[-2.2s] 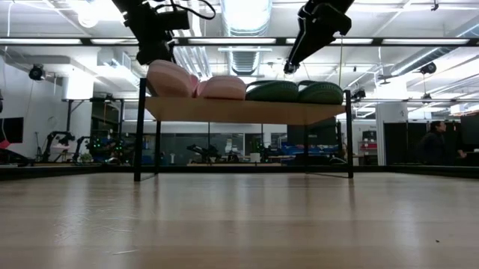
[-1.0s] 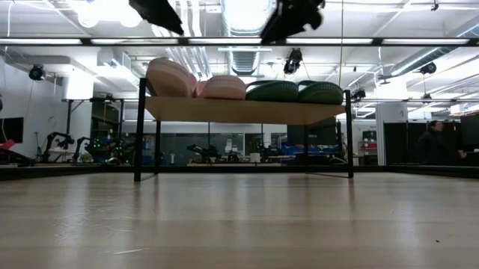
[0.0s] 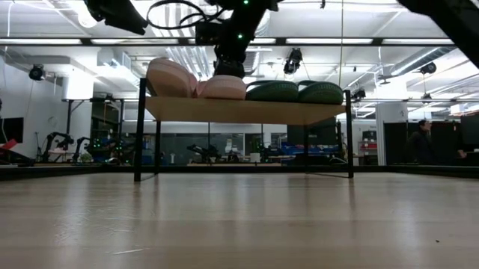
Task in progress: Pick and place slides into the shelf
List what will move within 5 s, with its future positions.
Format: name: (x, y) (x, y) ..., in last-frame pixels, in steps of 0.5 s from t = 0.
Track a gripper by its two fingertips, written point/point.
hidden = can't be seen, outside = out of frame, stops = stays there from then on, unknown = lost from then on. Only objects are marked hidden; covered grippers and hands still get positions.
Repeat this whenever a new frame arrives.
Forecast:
robot's left gripper: (143, 30)/(147, 24) (139, 38)/(142, 33) (138, 39)/(142, 33) (138, 40)/(141, 34) (138, 41)/(142, 35) (144, 50)/(148, 47) (152, 52)/(156, 57) (179, 29)/(176, 42) (174, 53)/(167, 76) (173, 63)/(167, 83) (172, 70)/(168, 85)
robot's right gripper: (213, 89)/(213, 80) (220, 90)/(220, 85) (226, 85)/(226, 85) (225, 89)/(225, 89) (228, 93)/(228, 86) (230, 73)/(230, 62) (233, 11)/(236, 11) outside outside stops

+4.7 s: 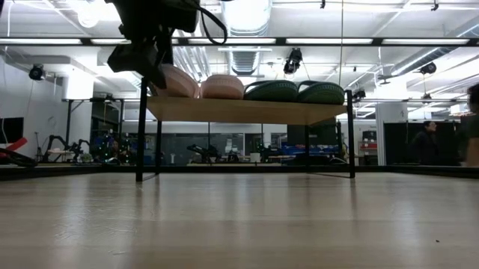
pink slide sandal: (176, 81) (176, 81) (176, 77) (178, 71) (177, 70) (177, 66) (178, 58) (178, 60) (179, 65) (181, 60) (186, 43)
robot's left gripper: (171, 70)/(165, 88) (171, 73)/(168, 83) (173, 68)/(172, 72) (178, 53)/(178, 58) (173, 56)/(173, 61) (176, 38)/(176, 43) (176, 35)/(176, 39) (175, 30)/(175, 35) (178, 44)/(178, 49) (182, 40)/(182, 45) (182, 12)/(183, 17)

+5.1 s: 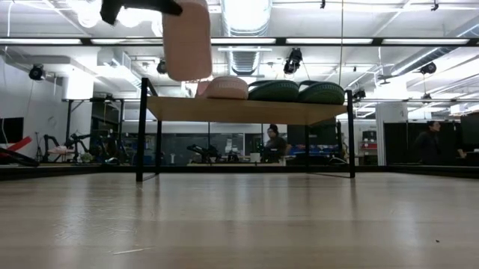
pink slide sandal: (187, 39) (184, 19) (178, 19) (171, 22) (163, 36) (168, 44) (172, 53) (174, 58) (181, 40) (173, 48) (170, 69)
green slide sandal: (273, 91) (273, 91) (273, 91) (273, 91) (273, 91) (269, 92) (266, 93) (262, 94) stops
green slide sandal: (321, 93) (321, 93) (321, 93) (321, 93) (321, 93) (318, 93) (315, 93) stops
robot's left gripper: (180, 5)/(181, 10) outside outside outside outside/(145, 2) (165, 24)/(165, 27) (169, 25)/(168, 29) (172, 32)/(171, 36) (171, 8)/(169, 12) (162, 20)/(160, 24) (164, 52)/(162, 56)
robot's right gripper: outside outside outside (262, 3)/(265, 3) (262, 4)/(265, 4) (262, 4)/(265, 4) (262, 4)/(265, 4) (262, 4)/(265, 4) (262, 4)/(265, 4) (263, 7)/(265, 7) (263, 8)/(265, 8)

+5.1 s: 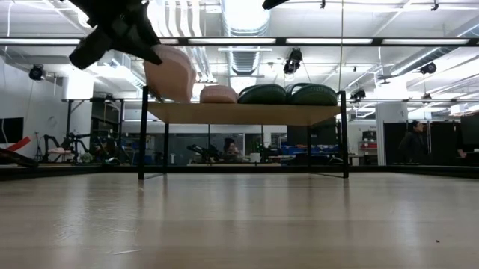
pink slide sandal: (170, 73) (171, 83) (176, 87) stops
robot's left gripper: (165, 54)/(163, 58) (168, 72)/(167, 76) (176, 78)/(169, 93) (168, 62)/(161, 72) (143, 5)/(147, 9) outside outside outside outside stops
robot's right gripper: (263, 8)/(265, 8) (263, 8)/(265, 8) (263, 8)/(265, 8) (263, 8)/(265, 8) (281, 31)/(283, 25) (306, 77)/(302, 67) (312, 85)/(308, 74) (311, 89)/(308, 79) (310, 85)/(310, 83) (312, 80)/(312, 80) (312, 85)/(312, 82)

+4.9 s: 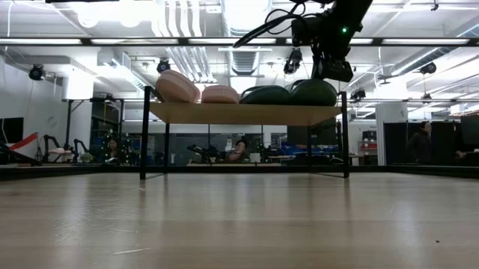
robot's left gripper: outside outside outside outside/(120, 1) outside/(120, 1) outside/(120, 1) outside/(120, 2) outside/(120, 3) outside/(120, 2) outside outside
robot's right gripper: (312, 83)/(312, 82) (315, 91)/(312, 80) (288, 71)/(285, 60) (272, 87)/(269, 73) (272, 89)/(270, 82) (273, 84)/(272, 84) (278, 84)/(278, 84) (281, 88)/(278, 80) (246, 58)/(245, 48) (208, 42)/(210, 33) (183, 63)/(186, 54)

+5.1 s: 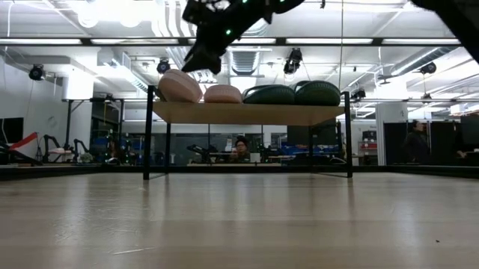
pink slide sandal: (180, 87) (180, 87) (183, 84) (192, 73) (192, 72) (189, 73) (190, 78) (194, 85) (198, 92) stops
pink slide sandal: (223, 94) (223, 94) (223, 93) (222, 94) (222, 94) (222, 94) (225, 95) (230, 96) (234, 98) stops
green slide sandal: (269, 95) (269, 95) (269, 95) (269, 95) (269, 95) (269, 95) (271, 95) (275, 96) (279, 96) stops
green slide sandal: (317, 93) (317, 93) (317, 93) (317, 94) (317, 94) (317, 94) (319, 94) (323, 95) (326, 96) stops
wooden shelf with black metal legs: (248, 129) (248, 129) (248, 129) (248, 129) (248, 129) (248, 129) (250, 129) (255, 129) (259, 129) stops
robot's right gripper: (182, 70)/(184, 60) (179, 82)/(181, 75) (185, 73)/(185, 73) (194, 63)/(195, 62) (199, 62)/(199, 62) (193, 62)/(194, 62) (193, 72)/(193, 72) (198, 83)/(198, 83) (197, 91)/(197, 91) (198, 92)/(199, 89) (194, 89)/(197, 80)

